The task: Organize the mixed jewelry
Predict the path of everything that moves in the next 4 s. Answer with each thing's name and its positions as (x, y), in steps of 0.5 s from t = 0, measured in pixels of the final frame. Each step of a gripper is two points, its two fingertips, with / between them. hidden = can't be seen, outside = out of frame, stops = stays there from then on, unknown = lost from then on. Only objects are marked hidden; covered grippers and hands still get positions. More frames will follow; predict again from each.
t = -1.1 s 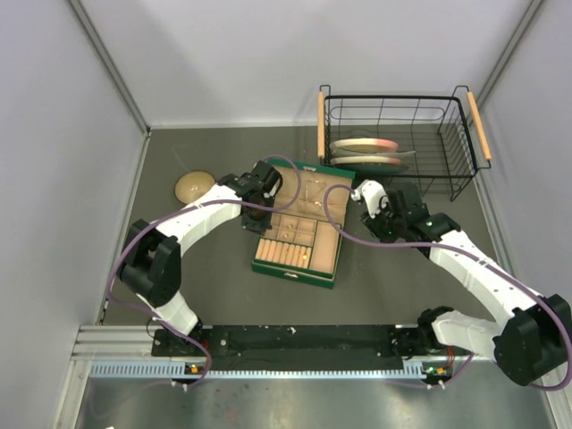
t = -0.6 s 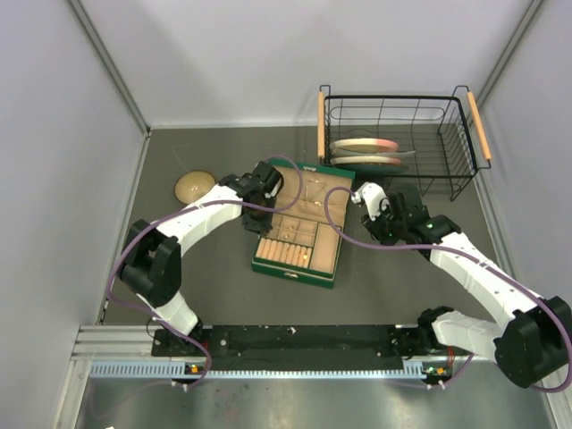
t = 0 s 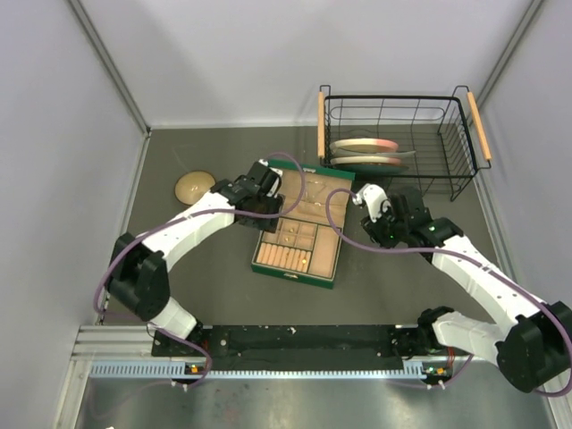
green jewelry box: (302, 223) (302, 223) (302, 223) (301, 225) (299, 229) (295, 244) stops
robot's left gripper: (257, 225)/(274, 230) (248, 210)/(274, 227) (244, 212)/(267, 234) (236, 211)/(261, 232) (214, 206)/(242, 223) (195, 203)/(225, 214) (198, 206)/(227, 217) (190, 208)/(220, 219) (186, 206)/(217, 216)
robot's right gripper: (373, 238)/(382, 229) (357, 218)/(378, 195) (339, 193)/(360, 170) (330, 195)/(348, 172) (322, 214)/(336, 190) (322, 253)/(330, 225) (317, 258)/(325, 228) (299, 261)/(307, 232) (329, 215)/(350, 189)

